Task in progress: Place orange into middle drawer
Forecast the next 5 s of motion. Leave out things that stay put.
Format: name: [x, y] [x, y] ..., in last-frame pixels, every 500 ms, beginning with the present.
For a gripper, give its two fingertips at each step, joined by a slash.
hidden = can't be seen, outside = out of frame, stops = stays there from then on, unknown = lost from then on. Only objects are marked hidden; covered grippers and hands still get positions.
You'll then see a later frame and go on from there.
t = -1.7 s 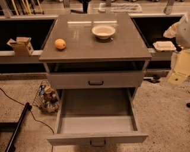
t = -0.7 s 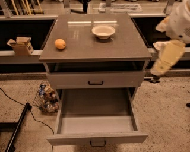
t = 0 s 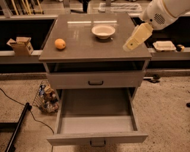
robot gripper: [126, 49]/[140, 17] [121, 50]/[135, 18] [107, 53]/[121, 22] [92, 54]/[105, 25] [81, 49]/[94, 23] [77, 49]/[90, 23] [67, 49]/[80, 23] [62, 49]/[74, 23] [58, 50]/[70, 23] [55, 50]/[67, 23] [52, 51]/[64, 26]

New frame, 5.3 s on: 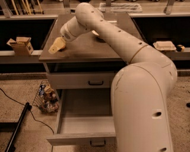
orange: [60, 44] [60, 44] [60, 44] [61, 44] [64, 41] [70, 43] [74, 50] [74, 57] [77, 70] [82, 85] [85, 91]
robot gripper: [50, 52]/[63, 26] [50, 53]/[63, 28] [51, 52]/[60, 35] [53, 47]/[58, 39] [57, 44]/[61, 37] [62, 47]/[67, 40] [66, 53]/[71, 46] [66, 60]/[70, 53] [69, 73]/[72, 65] [74, 87]/[78, 79] [77, 92]/[81, 85]

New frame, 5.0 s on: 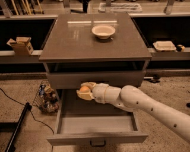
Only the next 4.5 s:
orange: [85, 91] [85, 93] [88, 99] [92, 106] [94, 108] [95, 110] [96, 111] [97, 111] stops
robot gripper: [77, 92]/[81, 85] [78, 95]/[81, 88] [81, 101]/[84, 94] [85, 108]/[88, 100] [87, 110]/[90, 104] [89, 112]/[92, 106] [90, 113]/[93, 107] [90, 117]/[97, 104] [92, 118]/[102, 100] [95, 118]/[106, 96]

